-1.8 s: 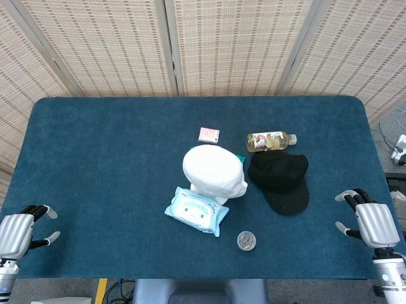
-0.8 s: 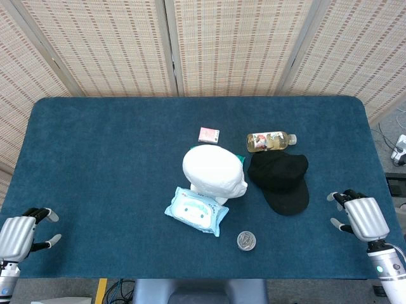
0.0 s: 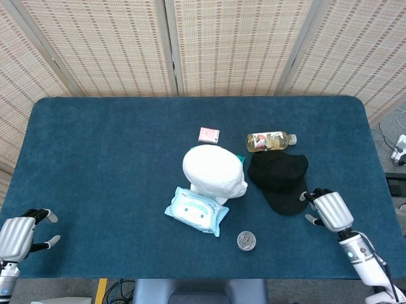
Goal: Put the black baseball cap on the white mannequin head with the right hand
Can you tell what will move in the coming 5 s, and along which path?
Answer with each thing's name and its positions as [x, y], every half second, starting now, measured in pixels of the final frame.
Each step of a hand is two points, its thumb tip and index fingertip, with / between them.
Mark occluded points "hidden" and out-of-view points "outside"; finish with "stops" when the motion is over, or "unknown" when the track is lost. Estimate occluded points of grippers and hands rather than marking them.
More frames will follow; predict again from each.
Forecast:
black baseball cap: [281, 180] [281, 180] [281, 180] [281, 180] [280, 175] [278, 167] [276, 160] [275, 155] [275, 155] [278, 150] [280, 153]
right robot hand: [306, 215]/[301, 199] [303, 215]/[297, 199] [300, 215]/[294, 199] [298, 214]/[293, 198] [296, 207]/[292, 191] [294, 199]/[292, 184] [292, 192]/[289, 180] [290, 185]/[287, 177] [292, 182]/[290, 176] [301, 168]/[299, 163] [307, 154]/[304, 149]

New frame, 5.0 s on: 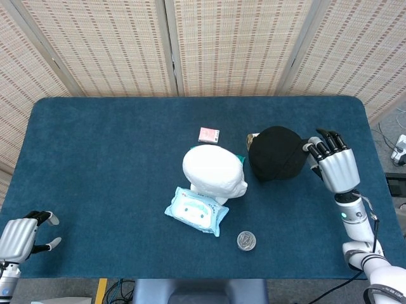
black baseball cap: [280, 153] [268, 136] [254, 121] [234, 108] [207, 106] [185, 117] [180, 140] [200, 150] [207, 156] [213, 159] [217, 161]
left robot hand: [60, 239]/[58, 224] [60, 238]/[57, 224] [60, 238]/[57, 224] [61, 239]/[58, 224] [59, 240]/[56, 225] [58, 240]/[55, 225] [60, 241]/[57, 226] [62, 244]/[60, 228] [62, 245]/[60, 230] stops
right robot hand: [307, 154]/[304, 149] [294, 138]/[290, 132] [280, 123]/[275, 115] [260, 109]/[255, 100] [232, 105]/[227, 96] [214, 116]/[208, 107] [217, 138]/[209, 129] [242, 153]/[234, 140] [248, 159]/[240, 148] [255, 163]/[248, 152] [260, 168]/[254, 157]

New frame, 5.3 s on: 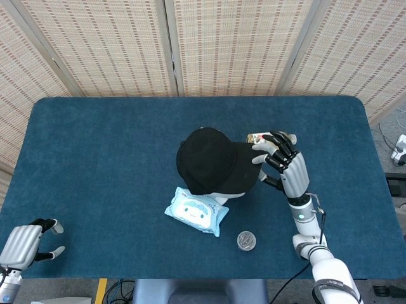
black baseball cap: [218, 163] [217, 163] [218, 164] [220, 169] [221, 173] [220, 174] [222, 177] stops
right robot hand: [259, 172]/[252, 161] [258, 179]/[253, 169] [259, 184]/[254, 174] [259, 190]/[254, 181] [259, 196]/[254, 188] [259, 199]/[253, 191] [261, 203]/[255, 195] [261, 205]/[255, 188] [261, 205]/[254, 175] [268, 201]/[265, 177] [295, 201]/[292, 168]

